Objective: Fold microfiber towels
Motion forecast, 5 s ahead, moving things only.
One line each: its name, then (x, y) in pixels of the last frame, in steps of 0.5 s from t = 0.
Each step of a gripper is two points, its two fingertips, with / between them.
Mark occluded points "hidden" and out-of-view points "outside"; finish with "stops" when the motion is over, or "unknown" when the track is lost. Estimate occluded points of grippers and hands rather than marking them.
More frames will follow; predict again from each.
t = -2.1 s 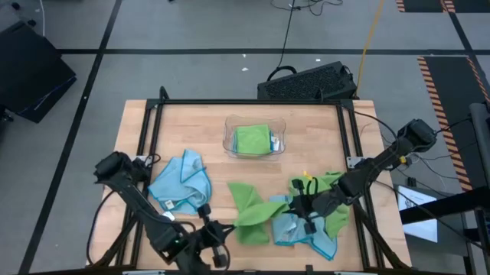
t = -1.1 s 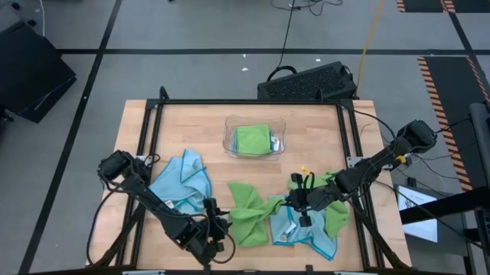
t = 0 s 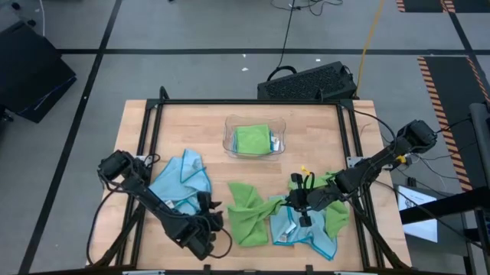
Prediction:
green microfiber towel: (251, 213) (251, 213) (250, 212) (247, 202) (242, 189) (239, 193) (239, 183) (242, 193) (240, 202) (235, 190) (240, 208)
robot's left gripper: (222, 202)/(223, 210) (231, 199)/(231, 207) (230, 203)/(230, 203) (216, 164)/(216, 164) (217, 162)/(217, 162) (208, 225)/(208, 225) (194, 162)/(194, 162) (199, 218)/(199, 218) (192, 189)/(192, 189) (195, 206)/(195, 206) (201, 237)/(201, 237)
robot's right gripper: (280, 204)/(280, 204) (280, 204)/(280, 204) (278, 199)/(278, 199) (277, 150)/(277, 150) (279, 152)/(279, 152) (286, 194)/(286, 194) (272, 144)/(272, 144) (288, 195)/(288, 195) (273, 146)/(273, 146) (281, 169)/(281, 169) (287, 203)/(287, 203)

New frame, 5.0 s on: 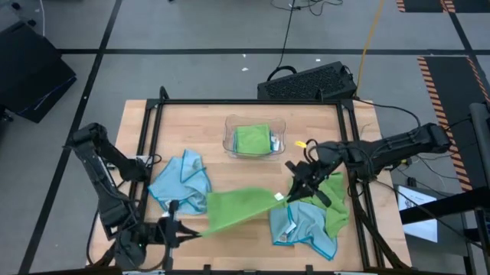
green microfiber towel: (240, 208) (243, 216) (242, 223) (242, 221) (241, 220) stops
robot's left gripper: (201, 237)/(201, 237) (200, 248)/(200, 248) (205, 258)/(205, 259) (207, 259)/(207, 259) (206, 232)/(206, 233) (208, 208)/(208, 208) (206, 202)/(208, 204) (206, 206)/(211, 214) (210, 235)/(214, 244) (210, 238)/(215, 253) (206, 250)/(208, 264)
robot's right gripper: (287, 203)/(287, 203) (288, 228)/(288, 228) (287, 247)/(287, 247) (284, 247)/(283, 247) (265, 216)/(265, 216) (267, 202)/(267, 202) (266, 197)/(266, 195) (280, 194)/(282, 186) (285, 227)/(284, 218) (278, 247)/(276, 238) (281, 251)/(279, 241)

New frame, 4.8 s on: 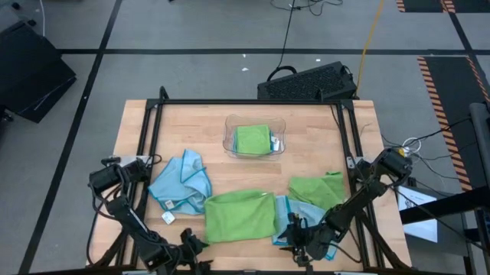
green microfiber towel: (240, 216) (240, 216) (240, 216) (240, 217) (240, 217) (240, 219) (241, 223) (242, 227) stops
robot's left gripper: (209, 247)/(213, 262) (198, 235)/(203, 247) (206, 233)/(210, 244) (216, 240)/(216, 241) (214, 242)/(214, 243) (215, 245)/(215, 245) (209, 259)/(209, 260) (212, 253)/(213, 260) (203, 235)/(205, 243) (208, 224)/(211, 231) (198, 220)/(204, 232)
robot's right gripper: (280, 249)/(278, 240) (281, 251)/(279, 241) (281, 252)/(278, 242) (278, 244)/(277, 234) (278, 241)/(277, 231) (275, 237)/(274, 231) (283, 235)/(283, 234) (285, 240)/(284, 238) (282, 226)/(282, 216) (271, 210)/(271, 202) (270, 211)/(268, 203)

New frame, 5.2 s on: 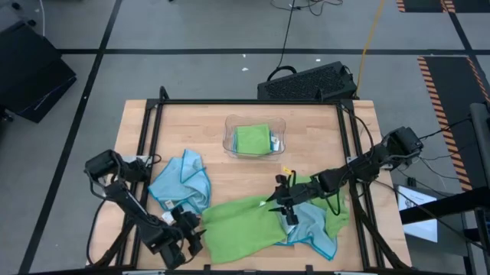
robot's left gripper: (200, 219)/(206, 230) (203, 223)/(204, 225) (204, 222)/(204, 223) (205, 222)/(205, 223) (205, 222)/(205, 223) (205, 222)/(205, 223) (206, 224)/(206, 224) (207, 226)/(207, 226) (203, 214)/(203, 214) (202, 210)/(202, 210) (200, 207)/(203, 213)
robot's right gripper: (268, 210)/(266, 202) (266, 205)/(265, 196) (270, 208)/(267, 197) (270, 205)/(268, 197) (268, 207)/(267, 201) (268, 206)/(267, 203) (267, 205)/(267, 204) (270, 205)/(270, 205) (268, 195)/(268, 195) (268, 194)/(268, 192) (269, 199)/(268, 192)

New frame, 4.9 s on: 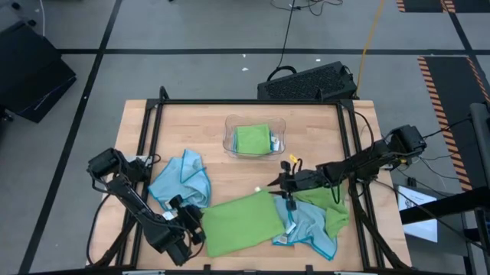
robot's left gripper: (201, 208)/(203, 212) (207, 218)/(211, 226) (218, 243)/(219, 253) (216, 249)/(214, 262) (213, 248)/(211, 260) (213, 247)/(212, 248) (217, 242)/(217, 242) (221, 242)/(221, 242) (225, 237)/(225, 237) (227, 239)/(227, 240) (213, 228)/(213, 242)
robot's right gripper: (268, 193)/(267, 187) (280, 223)/(278, 216) (282, 224)/(281, 217) (278, 221)/(277, 214) (270, 218)/(271, 211) (238, 235)/(238, 226) (225, 252)/(226, 243) (224, 249)/(225, 234) (223, 247)/(225, 235) (223, 238)/(224, 236) (227, 236)/(227, 236)

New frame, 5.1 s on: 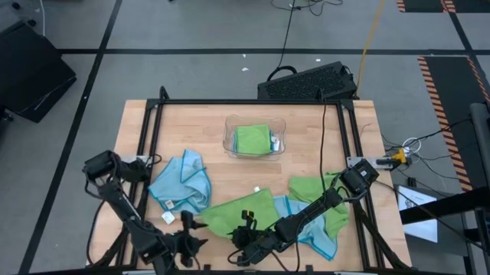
green microfiber towel: (242, 217) (242, 217) (242, 217) (234, 211) (222, 190) (227, 184) (239, 206) (242, 212) stops
robot's left gripper: (208, 224)/(208, 239) (207, 210)/(206, 220) (210, 210)/(209, 215) (206, 214)/(206, 215) (195, 175)/(195, 175) (199, 187)/(199, 188) (213, 227)/(213, 228) (219, 232)/(218, 232) (219, 217)/(219, 218) (221, 206)/(222, 207) (222, 199)/(223, 207)
robot's right gripper: (227, 236)/(227, 236) (227, 236)/(227, 236) (227, 236)/(227, 236) (226, 225)/(226, 225) (236, 173)/(236, 173) (241, 184)/(241, 184) (256, 220)/(256, 220) (256, 216)/(256, 215) (252, 201)/(252, 201) (253, 198)/(253, 198) (255, 192)/(257, 183)

